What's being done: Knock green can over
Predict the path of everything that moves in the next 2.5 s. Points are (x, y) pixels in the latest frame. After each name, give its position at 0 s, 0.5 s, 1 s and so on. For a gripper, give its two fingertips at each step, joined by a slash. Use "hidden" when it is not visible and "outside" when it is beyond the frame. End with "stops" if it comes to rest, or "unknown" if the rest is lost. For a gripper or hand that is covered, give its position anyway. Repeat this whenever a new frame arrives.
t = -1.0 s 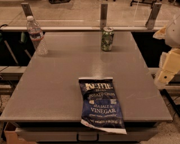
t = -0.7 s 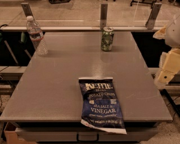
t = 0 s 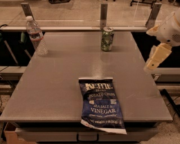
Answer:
green soda can: (107, 39) (107, 39) (107, 39) (106, 39) (101, 47) (96, 54)
robot gripper: (146, 71)/(147, 33) (133, 62)/(136, 33) (117, 60)/(121, 37) (108, 57)/(111, 38) (104, 56)/(103, 37) (103, 56)/(97, 36)

